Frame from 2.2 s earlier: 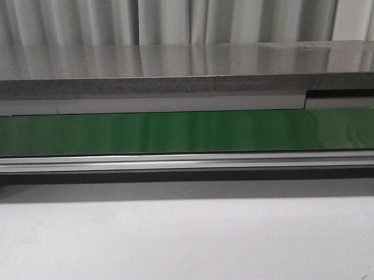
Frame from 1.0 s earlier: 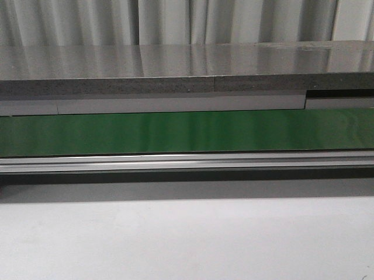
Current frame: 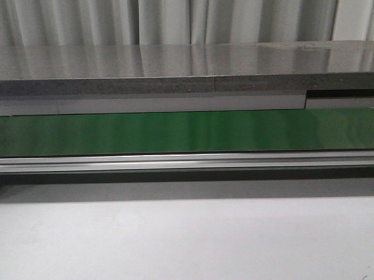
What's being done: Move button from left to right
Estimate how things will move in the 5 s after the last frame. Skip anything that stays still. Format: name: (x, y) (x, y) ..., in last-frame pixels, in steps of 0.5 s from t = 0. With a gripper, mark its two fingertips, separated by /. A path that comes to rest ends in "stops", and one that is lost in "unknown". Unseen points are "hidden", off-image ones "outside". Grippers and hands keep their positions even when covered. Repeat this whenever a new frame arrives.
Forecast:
black push button with yellow cap: hidden hidden hidden (1, 116) (8, 118) (22, 122) (43, 121) (65, 121) (87, 120) (110, 119) (132, 119)
robot's left gripper: outside outside outside outside/(2, 130) outside outside outside outside outside outside outside

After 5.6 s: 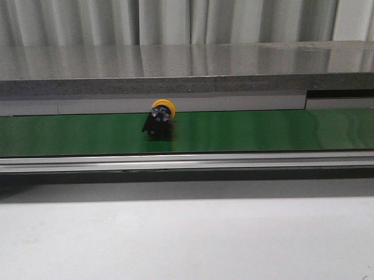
black push button with yellow cap: (160, 118) (181, 117) (204, 117) (225, 117) (248, 117) (268, 118) (272, 117) (351, 57) hidden hidden hidden
robot's right gripper: outside outside outside (290, 57)/(340, 67) (246, 89)/(288, 97) (244, 121)/(284, 128) (258, 126)/(277, 129) (347, 63)/(368, 66) outside outside outside

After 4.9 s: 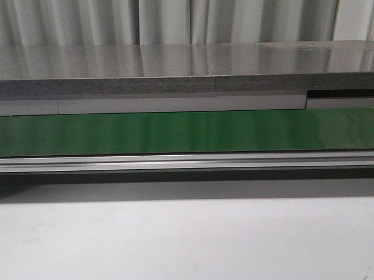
robot's right gripper: outside outside outside (371, 19)/outside outside outside outside outside outside outside outside

